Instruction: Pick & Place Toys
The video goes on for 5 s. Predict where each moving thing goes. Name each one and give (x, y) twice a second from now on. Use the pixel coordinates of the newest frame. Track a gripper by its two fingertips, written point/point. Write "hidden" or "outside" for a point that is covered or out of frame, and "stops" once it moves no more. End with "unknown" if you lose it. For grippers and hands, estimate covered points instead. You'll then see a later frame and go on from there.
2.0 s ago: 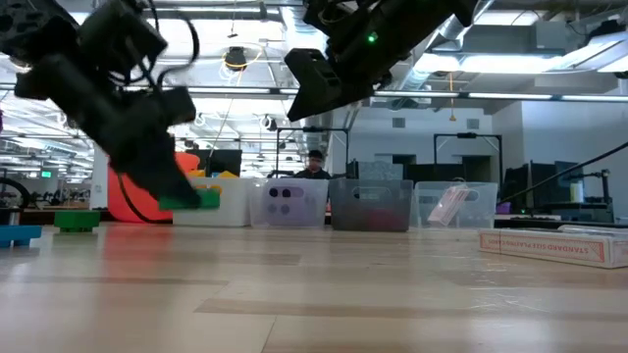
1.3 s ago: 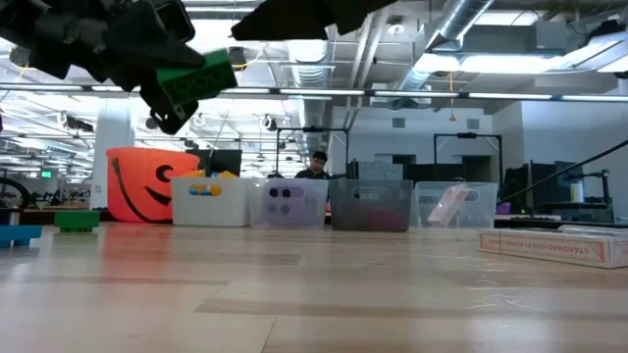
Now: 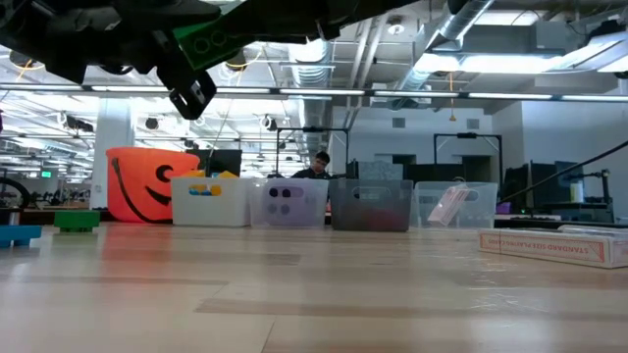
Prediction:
long green toy brick: (211, 41) (210, 42) (230, 67) (275, 105) (342, 159) (367, 193) (361, 214) stops
small green toy brick: (77, 221) (77, 221) (77, 221) (77, 221) (77, 221) (77, 221) (77, 221) (77, 221) (77, 221) (79, 220) (107, 195)
robot's left gripper: (233, 49)/(219, 21) (233, 54)/(219, 27) (239, 89)/(212, 23) (222, 154)/(227, 125) (215, 161)/(227, 144) (216, 161)/(227, 143) (194, 172)/(178, 146) (104, 194)/(99, 193) (84, 200)/(103, 202) (69, 224)/(84, 229) (108, 219)/(112, 213)
robot's right gripper: (222, 24)/(230, 33) (224, 31)/(228, 36) (227, 37)/(231, 40) (287, 110)/(294, 108) (365, 156)/(372, 153) (346, 158)/(371, 148) (305, 111)/(326, 107) (294, 90)/(317, 91) (293, 92)/(317, 95) stops

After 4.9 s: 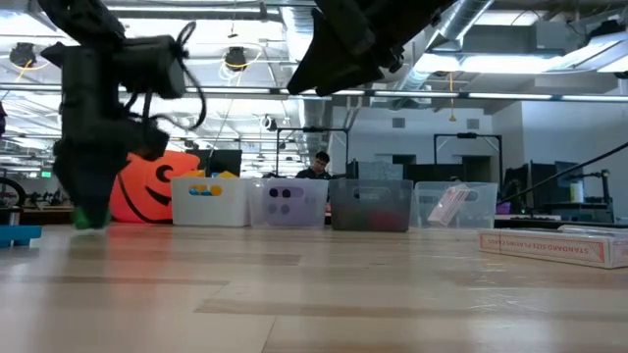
small green toy brick: (90, 217) (173, 108) (242, 19) (257, 18) (270, 27) (281, 41) (308, 74) (335, 106) (362, 185) (365, 208) (364, 210)
robot's left gripper: (91, 227)/(95, 226) (206, 120)/(202, 100) (256, 14)/outside (273, 22)/outside (281, 31)/(275, 7) (281, 33)/(275, 8) (264, 24)/outside (238, 50)/(226, 12) (235, 66)/(225, 31) (224, 85)/(212, 54) (147, 83)/(89, 40)
robot's right gripper: (291, 91)/(316, 95) (276, 89)/(293, 96) (251, 15)/(271, 21) (248, 20)/(270, 25) (249, 20)/(269, 23) (256, 23)/(266, 24) (265, 37)/(275, 37) (325, 110)/(337, 105) (357, 164)/(371, 159) (328, 160)/(343, 154) (285, 73)/(297, 78)

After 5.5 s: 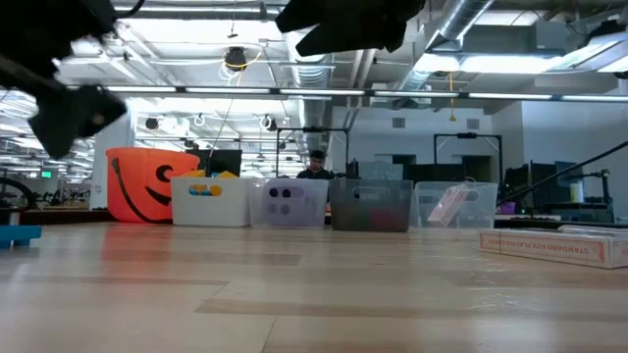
robot's left gripper: (62, 156)/outside (38, 211)/(48, 185) outside/(8, 215) (1, 246)/(38, 243) outside/(22, 244) outside/(8, 246) (90, 159)/(100, 138) outside outside outside outside
robot's right gripper: (281, 27)/(298, 51) (272, 22)/(293, 52) (273, 51)/(295, 72) (279, 45)/(299, 68) (309, 47)/(322, 69) (323, 52)/(333, 74) (301, 0)/(312, 33) outside outside outside outside

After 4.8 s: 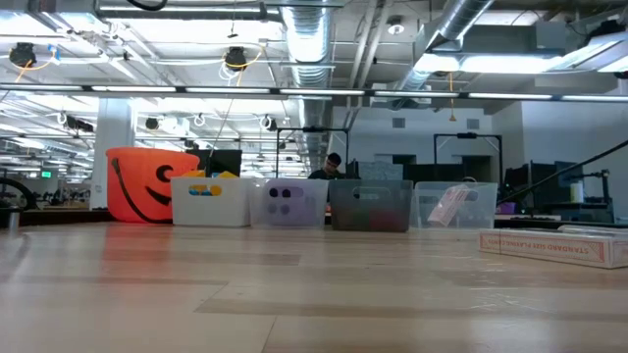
blue toy brick: hidden hidden hidden (367, 65) (391, 168) (394, 200) stops
robot's right gripper: outside outside outside (359, 59)/(369, 63) (361, 135)/(376, 132) (338, 112)/(351, 111) (337, 62)/(351, 63) outside outside outside/(240, 28) (212, 30)/(235, 59)

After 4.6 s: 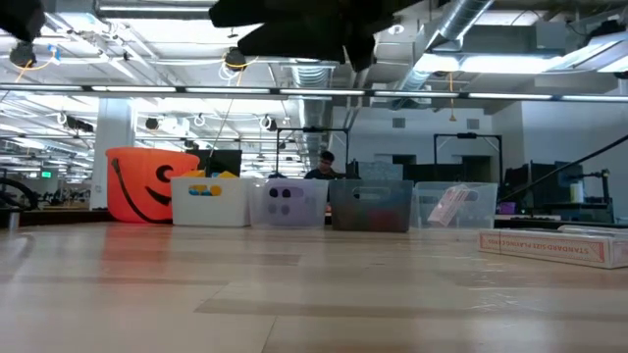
robot's left gripper: outside outside outside outside outside outside outside outside outside (83, 173)/(51, 155) (72, 222)/(61, 204)
robot's right gripper: (219, 16)/(242, 45) (213, 30)/(236, 60) (213, 45)/(236, 70) (213, 46)/(236, 71) (214, 49)/(236, 73) (213, 51)/(236, 74) (214, 57)/(237, 78) (216, 62)/(238, 82) stops

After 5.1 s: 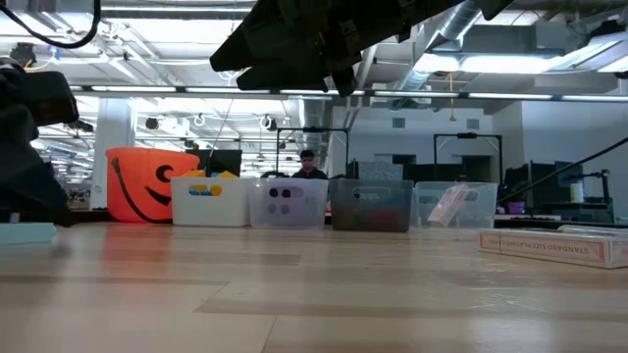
flat pale teal block: (25, 233) (25, 233) (23, 233) (23, 233) (21, 234) (15, 235) stops
robot's left gripper: (72, 223)/(60, 203) (63, 245)/(48, 229) (50, 249)/(21, 240) (41, 257)/outside (40, 258)/outside (94, 182)/(76, 132) outside outside outside outside outside/(6, 203)
robot's right gripper: (217, 64)/(239, 84) (217, 64)/(239, 84) (217, 63)/(239, 83) (217, 63)/(239, 83) (223, 76)/(245, 94) (218, 63)/(241, 85) outside/(213, 13) (195, 14)/(217, 38) (199, 24)/(222, 49) stops

